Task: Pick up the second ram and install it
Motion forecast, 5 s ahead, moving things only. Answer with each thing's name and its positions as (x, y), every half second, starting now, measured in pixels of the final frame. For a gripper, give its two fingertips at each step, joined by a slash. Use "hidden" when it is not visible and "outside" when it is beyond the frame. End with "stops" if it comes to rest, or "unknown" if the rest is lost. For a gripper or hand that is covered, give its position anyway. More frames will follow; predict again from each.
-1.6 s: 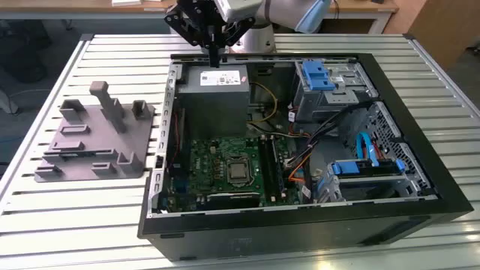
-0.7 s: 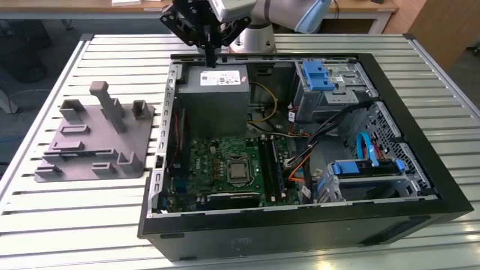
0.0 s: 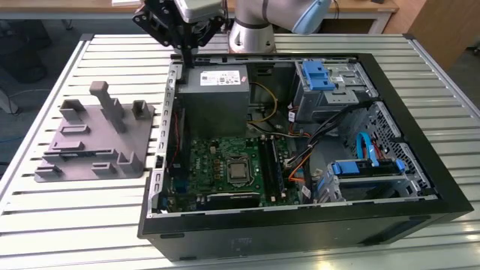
gripper: (195, 67)/(195, 67) (182, 67)/(182, 67) (168, 67)/(168, 67) (158, 68)/(158, 68) (150, 68)/(150, 68) (142, 68)/(142, 68) (135, 68)/(135, 68) (129, 69)/(129, 69) (123, 69)/(123, 69) (116, 69)/(116, 69) (110, 69)/(110, 69)

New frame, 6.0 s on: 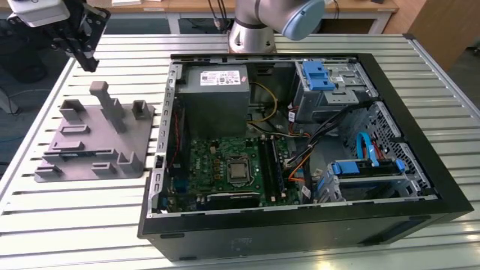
gripper: (96, 70)/(95, 70) (90, 71)/(90, 71) (86, 71)/(86, 71) (82, 72)/(82, 72) (78, 72)/(78, 72) (74, 73)/(74, 73) (71, 74)/(71, 74) (68, 74)/(68, 74) (66, 75)/(66, 75) stops

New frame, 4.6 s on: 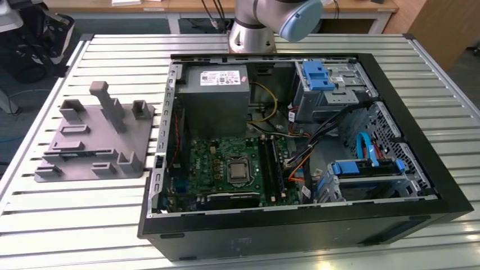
gripper: (64, 75)/(64, 75) (62, 76)/(62, 76) (62, 78)/(62, 78) (61, 81)/(61, 81) (58, 83)/(58, 83) (55, 85)/(55, 85) (53, 86)/(53, 86) (50, 88)/(50, 88) (48, 89)/(48, 89) (46, 90)/(46, 90) (44, 90)/(44, 90)

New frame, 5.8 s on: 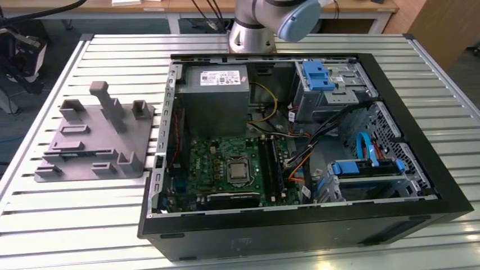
gripper: (40, 92)/(40, 92) (39, 93)/(39, 93) (38, 95)/(38, 95) (36, 96)/(36, 96) (35, 97)/(34, 97) (33, 98)/(33, 98) (31, 99)/(31, 99) (30, 100)/(30, 100) (29, 101)/(29, 101) stops

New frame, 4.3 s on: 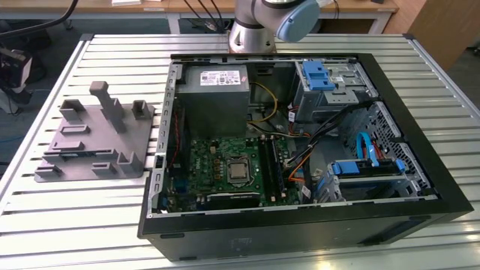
gripper: (28, 102)/(28, 102) (27, 103)/(27, 103) (26, 104)/(26, 104) (25, 105)/(25, 105) (24, 106)/(24, 106) (23, 107)/(23, 107) (22, 109)/(22, 109) (20, 110)/(20, 110) (19, 111)/(19, 111) (17, 113)/(17, 113) (18, 117)/(18, 117)

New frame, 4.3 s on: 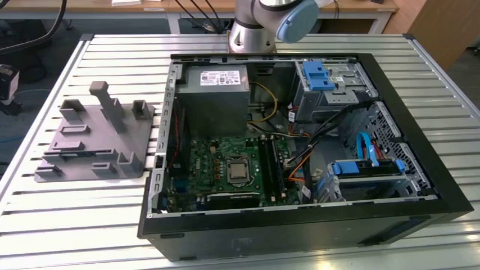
gripper: (18, 112)/(18, 112) (17, 115)/(17, 115) (22, 119)/(22, 119) (35, 121)/(35, 121) (43, 124)/(43, 124) (50, 126)/(50, 126) (54, 128)/(54, 128) (59, 131)/(58, 131) (60, 138)/(60, 138) (66, 143)/(66, 143) (76, 145)/(76, 145)

